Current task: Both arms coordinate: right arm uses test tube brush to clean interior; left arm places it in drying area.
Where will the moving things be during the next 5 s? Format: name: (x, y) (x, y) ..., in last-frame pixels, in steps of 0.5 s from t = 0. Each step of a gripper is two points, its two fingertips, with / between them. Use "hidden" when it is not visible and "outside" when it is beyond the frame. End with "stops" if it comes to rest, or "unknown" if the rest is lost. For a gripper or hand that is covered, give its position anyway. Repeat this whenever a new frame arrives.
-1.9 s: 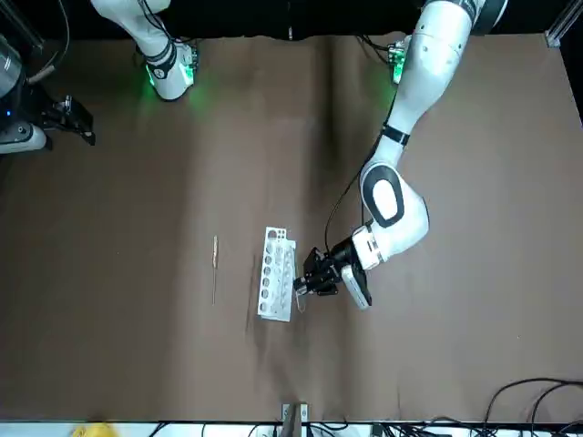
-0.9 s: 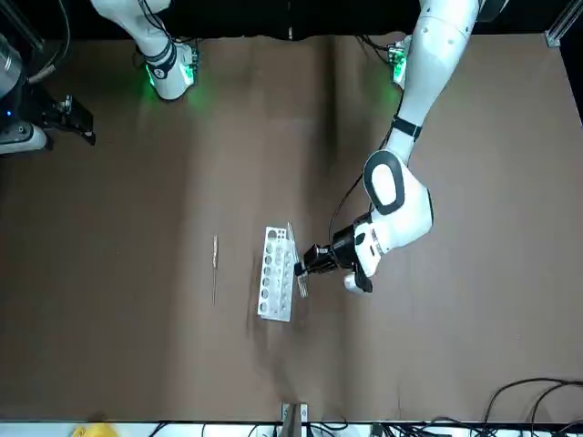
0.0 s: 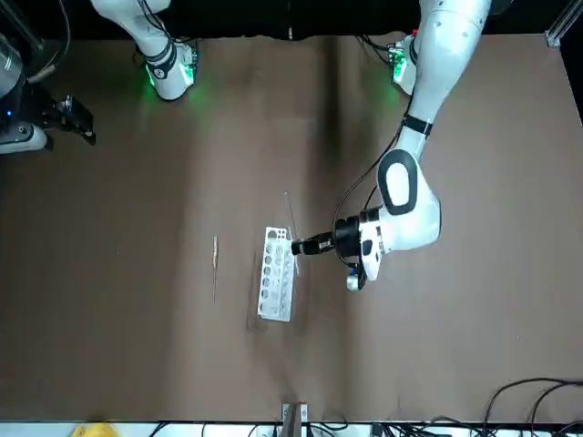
clear glass test tube: (292, 234) (300, 224) (304, 234) (312, 246) (316, 256) (319, 265) (311, 273) (300, 280) (293, 287) (289, 292) (286, 293)
left gripper: (94, 145)/(91, 141) (95, 145)/(92, 141) (95, 145)/(92, 141) (95, 144)/(93, 141) (96, 144)/(93, 141) (96, 144)/(93, 141) (96, 144)/(93, 141) (97, 144)/(94, 141) (100, 143)/(97, 140) (105, 144)/(102, 141) (109, 147)/(106, 143)
right gripper: (292, 246)/(293, 251) (301, 238)/(301, 244) (305, 244)/(305, 252) (314, 255)/(314, 265) (318, 263)/(318, 273) (319, 269)/(319, 281) (310, 276)/(310, 288) (299, 283)/(299, 294) (294, 290)/(293, 301) (290, 295)/(289, 306) (287, 296)/(286, 308)

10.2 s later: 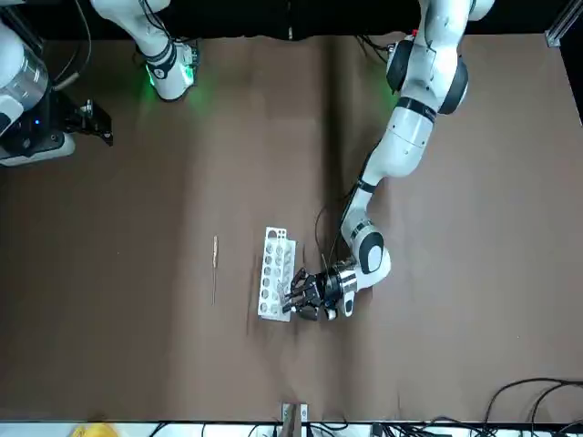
right gripper: (283, 299)/(283, 310) (283, 299)/(283, 310) (284, 300)/(284, 311) (284, 300)/(284, 311) (284, 299)/(284, 311) (283, 298)/(283, 310) (284, 298)/(284, 310) (284, 297)/(284, 310) (284, 293)/(286, 313) (285, 287)/(289, 317) (287, 282)/(293, 320)

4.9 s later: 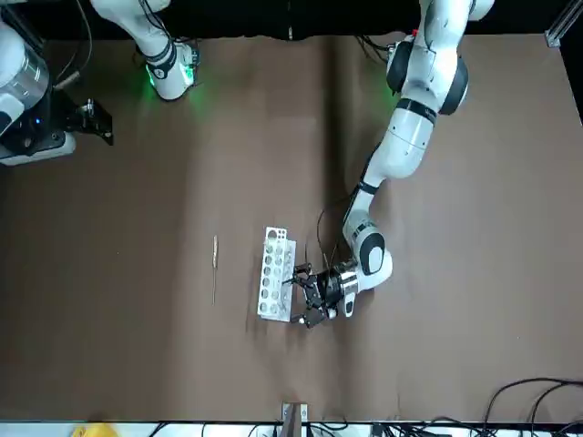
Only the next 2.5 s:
left gripper: (113, 145)/(110, 141) (113, 145)/(110, 141) (112, 145)/(110, 142) (112, 146)/(109, 142) (112, 146)/(109, 143) (96, 153)/(94, 150)
right gripper: (285, 282)/(291, 320) (291, 281)/(295, 320) (297, 279)/(299, 319) (319, 271)/(316, 310) (387, 248)/(372, 280) (433, 239)/(427, 254)

